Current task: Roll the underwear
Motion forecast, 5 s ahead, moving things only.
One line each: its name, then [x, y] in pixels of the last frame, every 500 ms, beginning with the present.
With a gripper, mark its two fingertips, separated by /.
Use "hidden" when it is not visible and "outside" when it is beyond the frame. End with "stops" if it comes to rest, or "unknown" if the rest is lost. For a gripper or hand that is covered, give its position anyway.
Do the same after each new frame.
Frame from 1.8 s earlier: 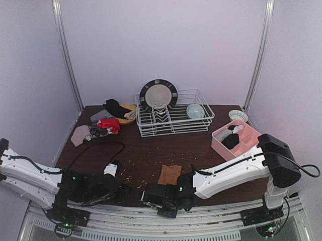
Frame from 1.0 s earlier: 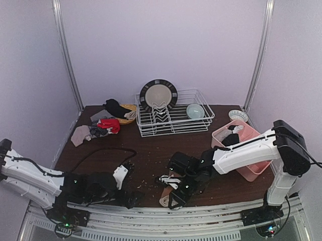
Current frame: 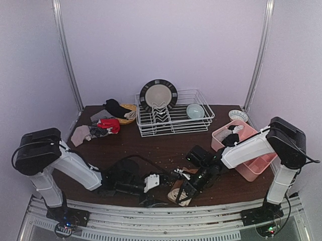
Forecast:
brown underwear: [184, 187] [185, 187] [185, 187] [185, 187] [186, 186] [187, 185] [185, 178] [183, 171] [182, 170] [183, 176] [184, 187]
left gripper: [168, 204]/[164, 200] [173, 202]/[170, 197] [176, 201]/[176, 194] [177, 199]/[178, 195] [178, 196]/[180, 194] [179, 194]/[181, 192] [180, 186]/[182, 184] [177, 182]/[179, 179] [174, 180]/[176, 178] [171, 182]/[174, 179] [167, 185]/[171, 182]
right gripper: [177, 202]/[180, 202] [178, 202]/[181, 202] [179, 203]/[181, 203] [181, 197]/[186, 198] [185, 192]/[191, 196] [189, 189]/[196, 195] [187, 195]/[197, 202] [181, 195]/[195, 205] [181, 192]/[193, 201] [182, 194]/[193, 200] [184, 199]/[193, 204]

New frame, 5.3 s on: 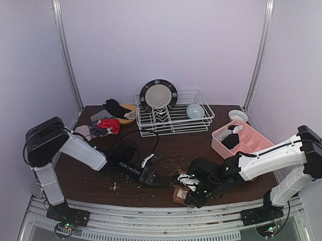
brown underwear: [184, 194] [185, 200] [185, 201] [185, 201] [185, 199] [185, 197] [184, 196] [181, 195] stops
left gripper: [164, 187]/[169, 184] [164, 209]/[163, 194] [170, 215]/[175, 202] [175, 215]/[185, 207] [175, 212]/[182, 205] [175, 208]/[180, 204] [175, 205]/[177, 203] [173, 201]/[176, 199] [173, 199]/[176, 197] stops
right gripper: [186, 202]/[194, 206] [184, 209]/[188, 210] [184, 209]/[187, 210] [185, 208]/[187, 209] [190, 199]/[194, 202] [195, 190]/[200, 195] [195, 187]/[203, 194] [184, 194]/[196, 202] [181, 199]/[193, 207] [183, 202]/[197, 209] [176, 207]/[190, 215]

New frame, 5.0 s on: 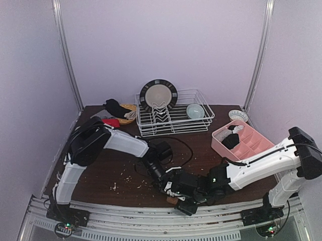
brown underwear: [179, 196] [179, 196] [176, 199] [176, 199] [178, 199] [181, 201] [184, 202] [186, 203] [189, 200] [191, 198] [191, 197]
left gripper: [173, 197]/[176, 195] [172, 197]/[175, 195] [167, 185]/[173, 181] [153, 184]/[157, 178] [156, 206]/[156, 186] [170, 209]/[181, 203] [181, 209]/[187, 206] [180, 204]/[185, 202] [180, 202]/[182, 200] [184, 200]/[186, 198] [185, 199]/[187, 197]
right gripper: [176, 207]/[190, 215] [175, 205]/[190, 212] [176, 202]/[187, 210] [175, 202]/[184, 206] [177, 200]/[179, 202] [180, 200]/[182, 203] [183, 199]/[186, 202] [187, 195]/[191, 199] [193, 191]/[199, 196] [195, 197]/[206, 204] [195, 193]/[206, 203]

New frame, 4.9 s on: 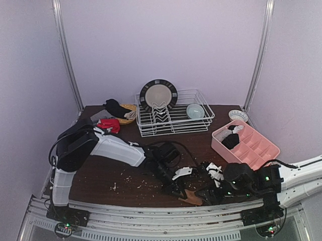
brown underwear: [191, 197] [192, 197] [192, 197] [190, 196] [188, 192] [187, 186] [185, 180] [227, 119] [245, 134] hidden hidden
left gripper: [185, 199]/[187, 197] [184, 199]/[187, 197] [185, 198]/[188, 196] [184, 198]/[187, 196] [175, 190]/[179, 187] [158, 175]/[165, 170] [140, 160]/[150, 153] [108, 159]/[115, 147] [109, 163]/[114, 152] [109, 165]/[113, 154] [109, 165]/[114, 155]
right gripper: [194, 193]/[205, 203] [200, 193]/[209, 201] [195, 199]/[209, 208] [192, 202]/[206, 210] [190, 199]/[202, 207] [188, 193]/[198, 199] [186, 186]/[194, 192] [226, 125]/[231, 128] [244, 136]/[248, 139] [243, 138]/[247, 141] [241, 138]/[245, 141]

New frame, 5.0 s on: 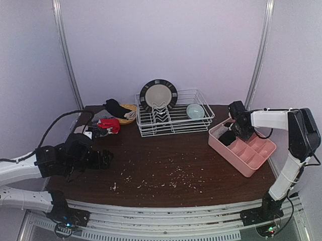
left gripper: [109, 165]/[114, 155] [111, 168]/[116, 158] [111, 168]/[116, 158] [112, 169]/[117, 159] [113, 170]/[118, 161] [113, 171]/[118, 161] [114, 171]/[119, 162] [115, 171]/[119, 162] [106, 159]/[110, 150] [95, 154]/[97, 145] [92, 154]/[94, 145]
right gripper: [241, 138]/[245, 141] [243, 140]/[249, 145] [244, 139]/[252, 144] [240, 140]/[249, 145] [239, 142]/[248, 147] [241, 141]/[249, 147] [243, 141]/[253, 148] [243, 140]/[250, 146] [227, 124]/[230, 135] [222, 136]/[227, 129] [233, 149]/[237, 138]

